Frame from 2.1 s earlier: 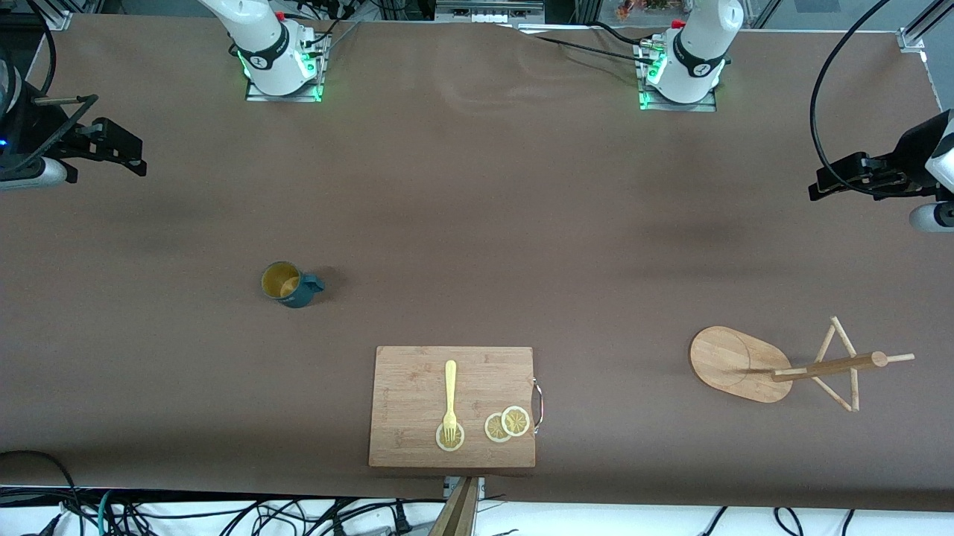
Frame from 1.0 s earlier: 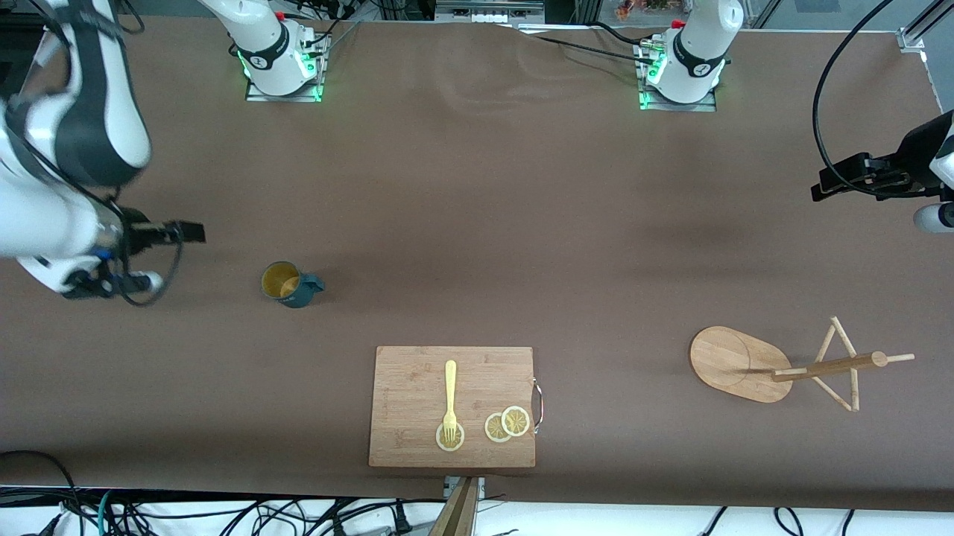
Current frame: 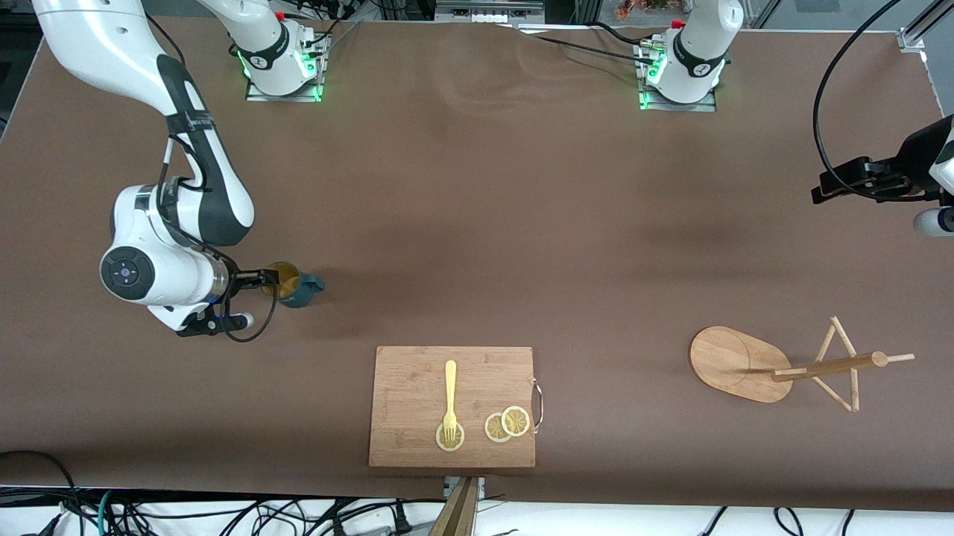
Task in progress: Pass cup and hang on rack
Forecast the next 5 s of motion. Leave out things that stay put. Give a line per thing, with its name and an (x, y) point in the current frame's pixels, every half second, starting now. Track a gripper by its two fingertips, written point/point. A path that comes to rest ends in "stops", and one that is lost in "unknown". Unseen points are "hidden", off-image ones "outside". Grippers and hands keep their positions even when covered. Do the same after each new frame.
teal cup with yellow inside: (291, 284) (291, 287) (322, 288) (414, 270) (507, 247) (538, 235) (543, 222) stops
robot's left gripper: (815, 196)/(872, 195) (817, 197)/(874, 196) (823, 198)/(880, 196) (824, 198)/(880, 196) (808, 192)/(864, 200) (798, 186)/(842, 215) (781, 193)/(806, 233) (718, 193)/(725, 238) (659, 199)/(663, 241) (622, 206)/(625, 245) (591, 202)/(592, 240)
robot's right gripper: (230, 285)/(271, 281) (257, 289)/(272, 288) (286, 289)/(288, 288) (385, 272)/(387, 272) (491, 249)/(493, 248) (514, 239)/(516, 239) (517, 219)/(519, 219) (522, 214)/(524, 214) (519, 211)/(538, 208) (442, 226)/(492, 227) (271, 264)/(324, 273)

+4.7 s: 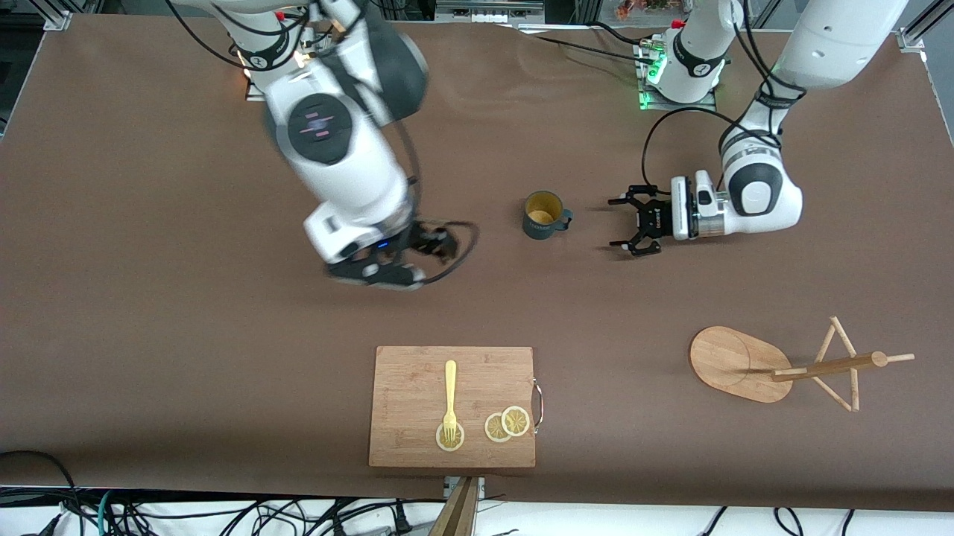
teal cup with yellow inside: (546, 216) (546, 216) (546, 216) (546, 216) (542, 211) (572, 226) (622, 243) (727, 246) (799, 247) (814, 272) (830, 300)
robot's left gripper: (608, 205)/(610, 244) (579, 202)/(580, 239) (563, 199)/(565, 235) (557, 198)/(558, 232) (552, 212)/(552, 221) (561, 222)/(563, 231) (625, 223)/(626, 232) (733, 215)/(729, 221) (812, 210)/(801, 211) (820, 239)/(809, 240) (834, 265)/(822, 265)
robot's right gripper: (392, 251)/(443, 258) (218, 256)/(273, 263) (113, 206)/(169, 209) (89, 163)/(146, 167) (82, 168)/(140, 170) (81, 174)/(139, 176) (90, 177)/(152, 176) stops

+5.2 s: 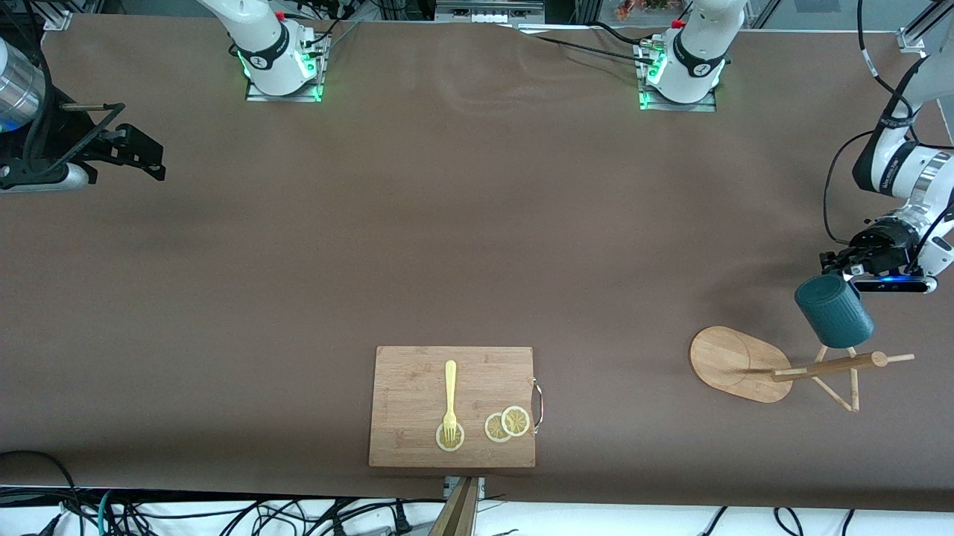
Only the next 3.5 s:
teal cup with yellow inside: (835, 310) (836, 323) (821, 333) stops
robot's left gripper: (839, 276)/(826, 276) (839, 290)/(826, 290) (845, 299)/(816, 298) (858, 296)/(807, 293) (845, 248)/(807, 247) (844, 199)/(838, 202) (821, 194)/(860, 200) (817, 191)/(876, 202)

